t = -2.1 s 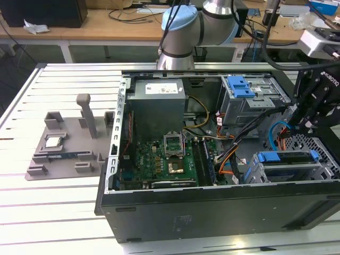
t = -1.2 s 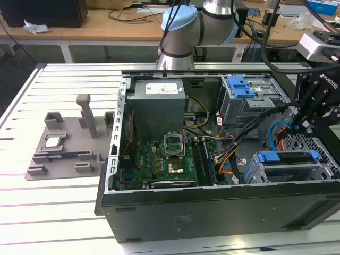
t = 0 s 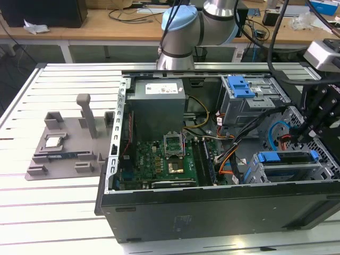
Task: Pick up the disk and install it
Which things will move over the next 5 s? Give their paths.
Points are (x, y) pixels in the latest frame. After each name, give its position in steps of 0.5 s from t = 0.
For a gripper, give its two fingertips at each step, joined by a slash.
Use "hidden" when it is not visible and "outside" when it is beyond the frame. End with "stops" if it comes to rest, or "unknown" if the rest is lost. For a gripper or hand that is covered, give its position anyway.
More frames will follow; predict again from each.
black Robotiq gripper: (290, 139)/(291, 141) (291, 143)/(293, 145) (293, 146)/(294, 148) (294, 148)/(295, 150) (295, 149)/(296, 152) stops

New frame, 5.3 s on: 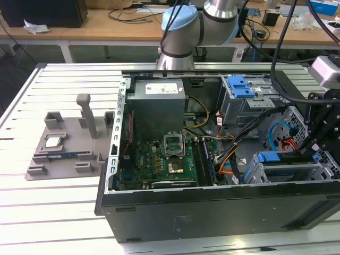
black Robotiq gripper: (296, 152)/(297, 155) (298, 148)/(301, 152) (301, 145)/(304, 150) (304, 135)/(307, 141) (305, 131)/(309, 137) (306, 131)/(309, 137) (301, 130)/(305, 138) (296, 129)/(299, 138) (290, 128)/(294, 139) (284, 127)/(288, 139) (285, 130)/(288, 136)

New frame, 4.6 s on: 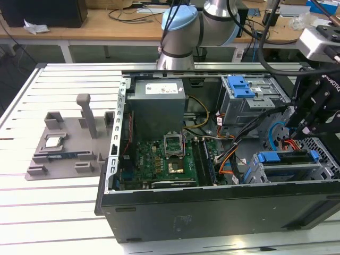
blue SATA data cable: (279, 132) (279, 132) (279, 133) (279, 135) (279, 136) (278, 137) (278, 138) stops
black Robotiq gripper: (284, 127)/(288, 139) (286, 130)/(288, 136) (286, 134)/(287, 137) (285, 138)/(286, 141) (284, 141)/(286, 144) (284, 143)/(286, 146) (283, 145)/(285, 148) (283, 147)/(285, 151) stops

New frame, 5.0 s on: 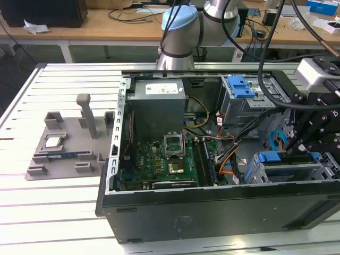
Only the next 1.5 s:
black Robotiq gripper: (283, 150)/(284, 153) (283, 150)/(286, 156) (292, 138)/(296, 144) (297, 129)/(301, 135)

